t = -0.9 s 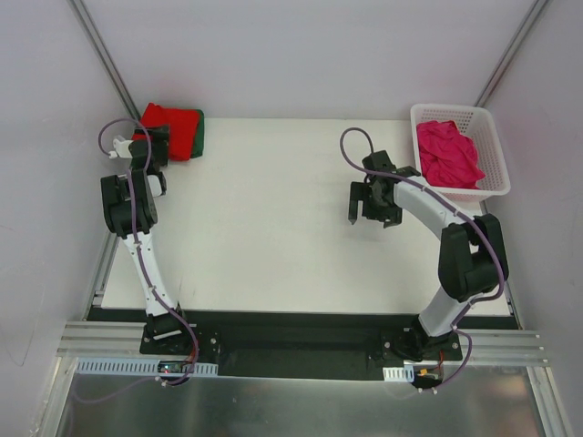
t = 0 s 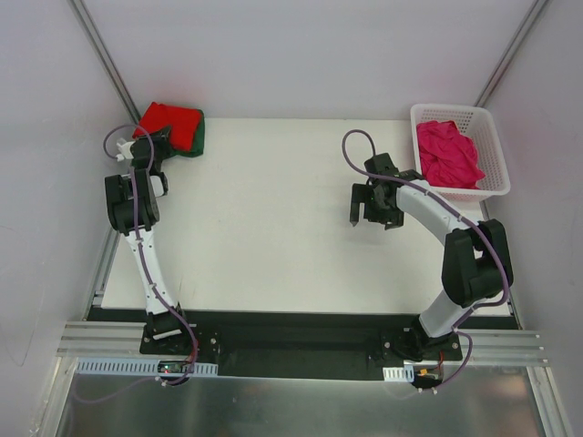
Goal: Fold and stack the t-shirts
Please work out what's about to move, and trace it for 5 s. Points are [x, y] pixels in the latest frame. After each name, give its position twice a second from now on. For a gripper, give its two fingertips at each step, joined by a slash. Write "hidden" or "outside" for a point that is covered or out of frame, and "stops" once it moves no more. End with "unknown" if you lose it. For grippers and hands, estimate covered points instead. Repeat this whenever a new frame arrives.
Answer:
robot's left gripper: [170, 128]/[169, 125] [169, 124]/[167, 121] [173, 119]/[172, 117] [180, 128]/[178, 125] [178, 133]/[171, 113] [170, 138]/[164, 117] [171, 160]/[165, 137] [170, 164]/[173, 143] [180, 132]/[181, 132] [181, 100]/[181, 99] [191, 117]/[191, 116]

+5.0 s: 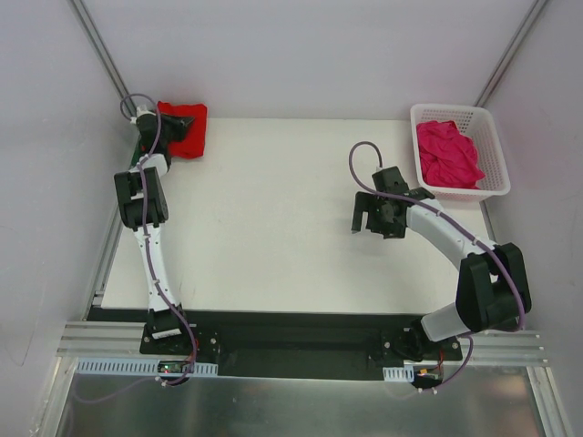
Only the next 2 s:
robot's left gripper: [191, 117]/[191, 116] [190, 116]/[190, 116] [173, 62]/[173, 62] [194, 174]/[216, 167] [190, 210]/[218, 201]
robot's right gripper: [355, 231]/[384, 236] [356, 229]/[386, 234] [360, 232]/[390, 237] [361, 231]/[392, 232] [368, 241]/[400, 241]

